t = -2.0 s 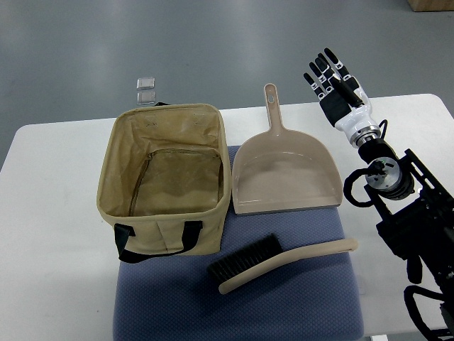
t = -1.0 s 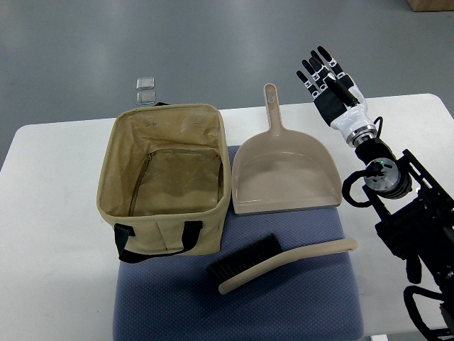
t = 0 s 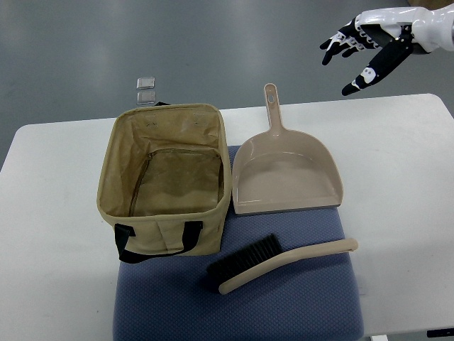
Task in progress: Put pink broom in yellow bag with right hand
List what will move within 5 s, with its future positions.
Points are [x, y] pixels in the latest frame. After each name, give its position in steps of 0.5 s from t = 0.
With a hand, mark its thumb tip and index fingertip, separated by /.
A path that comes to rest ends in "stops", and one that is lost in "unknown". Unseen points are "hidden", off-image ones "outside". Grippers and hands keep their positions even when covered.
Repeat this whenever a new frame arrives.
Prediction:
black and white five-fingered robot hand: [343, 93]/[323, 63] [324, 146]/[298, 116] [335, 211]/[314, 187] [340, 235]/[320, 214] [373, 181]/[353, 159] [439, 93]/[419, 67] [389, 138]/[364, 114] [342, 222]/[317, 199] [332, 257]/[307, 235] [329, 264]/[306, 242] [325, 264]/[303, 241]

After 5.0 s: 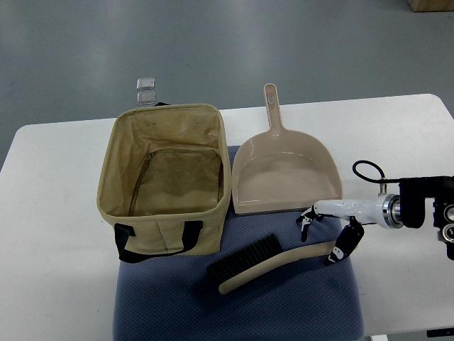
pink broom with black bristles: [281, 263] [281, 263] [279, 257] [295, 190] [311, 123] [308, 64] [223, 100] [195, 137] [193, 157] [190, 165] [186, 165]
black and white five-fingered robot hand: [325, 264]/[303, 241] [323, 262]/[304, 243] [318, 238]/[306, 228] [341, 174]/[329, 162] [364, 109]/[352, 96] [364, 53]/[353, 38] [268, 80]/[257, 69] [235, 112]/[223, 102] [233, 128]/[218, 117] [262, 104]/[248, 93] [312, 53]/[303, 42]

